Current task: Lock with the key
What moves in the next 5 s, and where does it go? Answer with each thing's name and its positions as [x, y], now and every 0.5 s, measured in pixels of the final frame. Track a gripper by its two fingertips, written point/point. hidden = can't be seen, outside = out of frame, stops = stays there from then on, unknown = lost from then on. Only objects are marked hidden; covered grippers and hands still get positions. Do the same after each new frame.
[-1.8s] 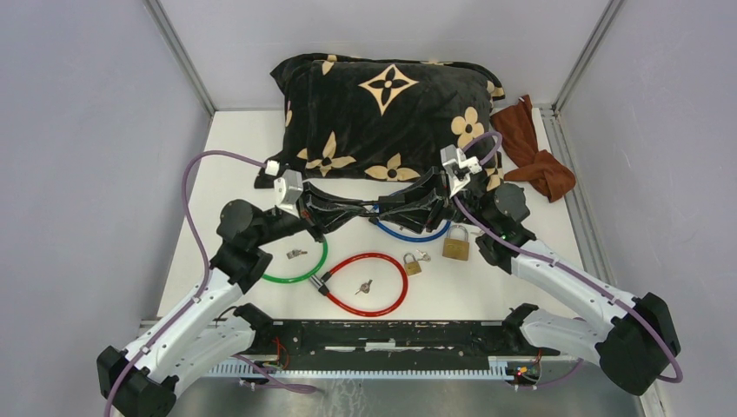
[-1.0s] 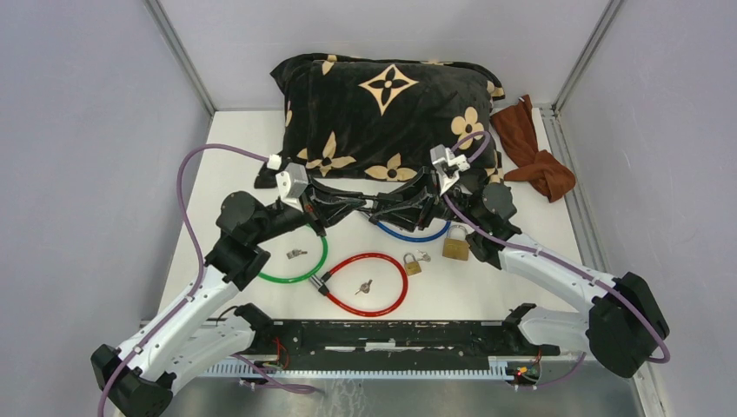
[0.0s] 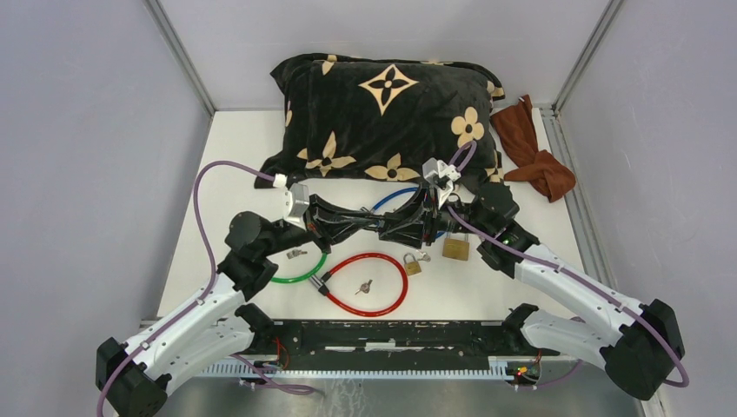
black padlock: [379, 223] [377, 219] [376, 215] [376, 207] [376, 198] [380, 194] [382, 190] [383, 186] [383, 181] [382, 177] [381, 173]
robot's left gripper: [374, 221]/[374, 221] [373, 225]/[373, 225] [372, 216]/[372, 216] [374, 210]/[374, 210] [375, 200]/[375, 200] [378, 195]/[378, 195] [383, 194]/[383, 194] [386, 188]/[386, 188] [386, 183]/[386, 183] [385, 181]/[385, 181] [387, 177]/[387, 177]
robot's right gripper: [380, 231]/[380, 220] [380, 229]/[381, 218] [377, 220]/[377, 210] [375, 214]/[376, 204] [374, 204]/[375, 193] [374, 199]/[374, 185] [380, 198]/[382, 184] [380, 191]/[380, 176] [378, 186]/[379, 171] [376, 185]/[376, 170] [375, 179]/[375, 163]

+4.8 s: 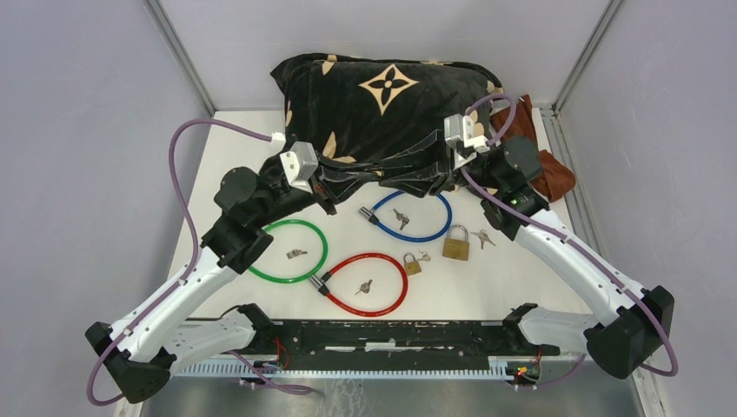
black padlock: [381, 174] [382, 173] [382, 172] [379, 173] [377, 177] [379, 178] [381, 174] [384, 172] [386, 177] [378, 217] [372, 248]
robot's left gripper: [385, 178]/[385, 178] [388, 179]/[388, 179] [392, 176]/[392, 176] [383, 173]/[383, 173] [384, 185]/[384, 185] [382, 186]/[382, 186] [390, 180]/[390, 180] [392, 178]/[392, 178] [398, 181]/[398, 181] [383, 229]/[383, 229] [376, 242]/[376, 242]
robot's right gripper: [375, 181]/[375, 165] [375, 180]/[375, 164] [375, 175]/[373, 157] [370, 175]/[371, 157] [372, 186]/[373, 170] [370, 189]/[371, 171] [370, 181]/[371, 161] [371, 179]/[371, 158] [380, 182]/[382, 161] [375, 228]/[375, 223] [373, 243]/[372, 236]

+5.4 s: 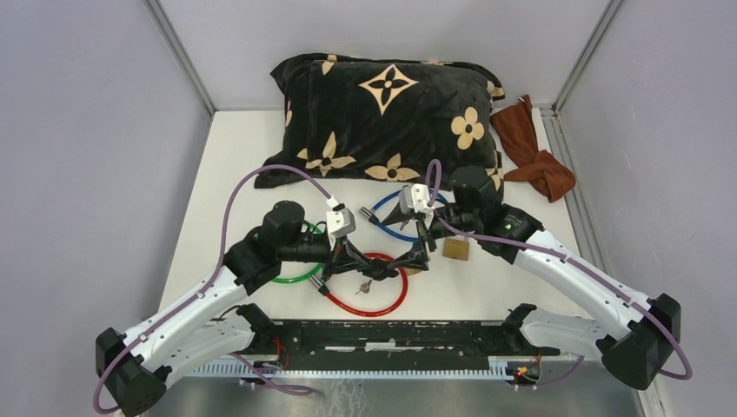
black padlock: [373, 268] [373, 268] [372, 267] [371, 265] [372, 264] [371, 249] [372, 248] [373, 247] [371, 248] [365, 237] [367, 210]
black-headed key: [393, 273] [393, 273] hidden hidden hidden hidden hidden hidden [395, 246] [389, 233] [390, 206]
robot's left gripper: [368, 263]/[368, 263] [368, 264]/[368, 264] [368, 263]/[368, 263] [368, 258]/[369, 262] [361, 242]/[365, 261] [363, 243]/[365, 265] [367, 242]/[368, 259] [368, 251]/[368, 251] [362, 255]/[362, 255] [356, 241]/[356, 241] [350, 212]/[350, 212]
robot's right gripper: [388, 263]/[382, 225] [382, 287]/[380, 256] [372, 280]/[371, 268] [372, 279]/[371, 268] [377, 276]/[376, 265] [382, 260]/[382, 248] [384, 263]/[384, 251] [382, 261]/[382, 249] [395, 258]/[398, 222] [394, 245]/[402, 210] [396, 214]/[416, 191]

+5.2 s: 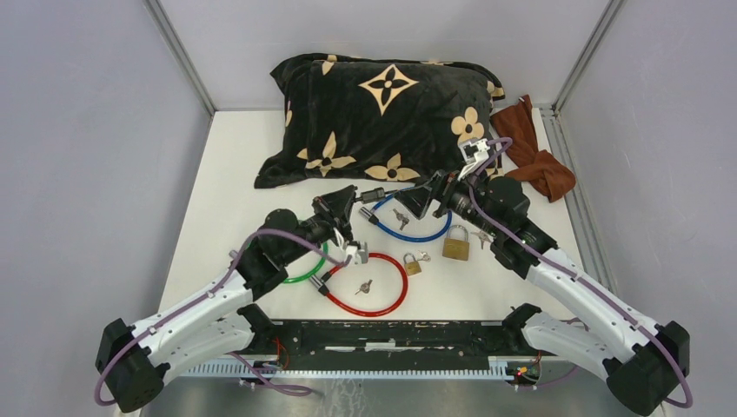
black padlock: [367, 196] [374, 211] [376, 218] [376, 226] [376, 227] [375, 228] [372, 227] [371, 236] stops
black-headed key: [390, 192] [397, 208] [399, 216] [398, 224] hidden hidden hidden hidden hidden hidden hidden
robot's left gripper: [355, 190]/[356, 190] [363, 197]/[363, 197] [361, 219]/[361, 220] [362, 222]/[362, 222] [363, 224]/[363, 224] [361, 214]/[369, 249] [352, 230]/[360, 256] [357, 229]/[362, 247] [363, 240]/[363, 240] [363, 228]/[363, 228] [363, 233]/[363, 233]
robot's right gripper: [396, 192]/[416, 183] [391, 196]/[411, 178] [379, 232]/[384, 199] [372, 243]/[376, 212] [370, 238]/[370, 222] [373, 234]/[373, 224] [380, 238]/[381, 226] [376, 246]/[375, 234] [375, 244]/[374, 232] [375, 238]/[374, 226] [378, 244]/[376, 231]

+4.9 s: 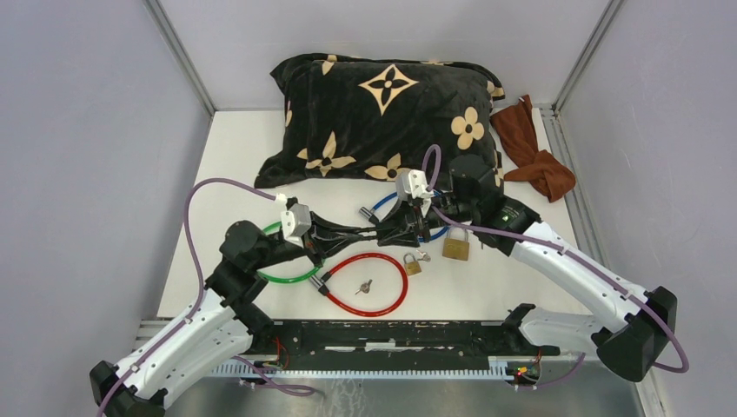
black padlock: [375, 233] [372, 231] [368, 222] [367, 216] [365, 213] [364, 208] [365, 200] [366, 216] stops
robot's left gripper: [363, 231]/[363, 231] [363, 231]/[363, 231] [361, 220]/[361, 220] [364, 216]/[364, 216] [362, 213]/[362, 213] [362, 205]/[362, 205] [362, 199]/[362, 199] [361, 221]/[361, 221] [368, 220]/[368, 220] [364, 218]/[364, 218] [360, 218]/[360, 218]
robot's right gripper: [378, 242]/[376, 229] [374, 242]/[372, 229] [368, 226]/[368, 214] [366, 217]/[366, 204] [362, 213]/[361, 200] [359, 206]/[359, 194] [360, 199]/[361, 186] [368, 222]/[366, 209] [366, 217]/[365, 204] [365, 219]/[366, 207] [365, 225]/[366, 213]

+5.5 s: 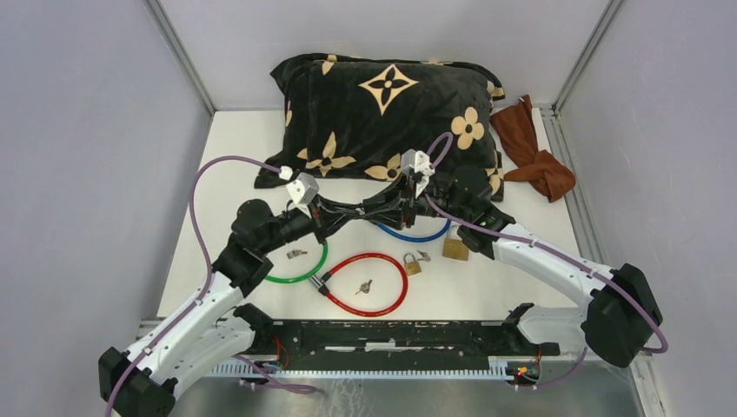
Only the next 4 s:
black padlock: [363, 210] [361, 207] [364, 207] [364, 207] [362, 204] [361, 205] [361, 207] [359, 220] [359, 230]
robot's left gripper: [360, 211]/[360, 211] [358, 206]/[358, 206] [361, 208]/[361, 208] [364, 212]/[364, 212] [361, 206]/[361, 206] [358, 199]/[358, 199] [359, 203]/[359, 203] [357, 223]/[357, 223] [357, 240]/[357, 240]
robot's right gripper: [361, 217]/[363, 206] [358, 213]/[359, 202] [361, 213]/[361, 202] [361, 214]/[360, 202] [358, 209]/[358, 198] [353, 202]/[353, 191] [357, 205]/[357, 194] [357, 223]/[356, 212] [359, 239]/[358, 229]

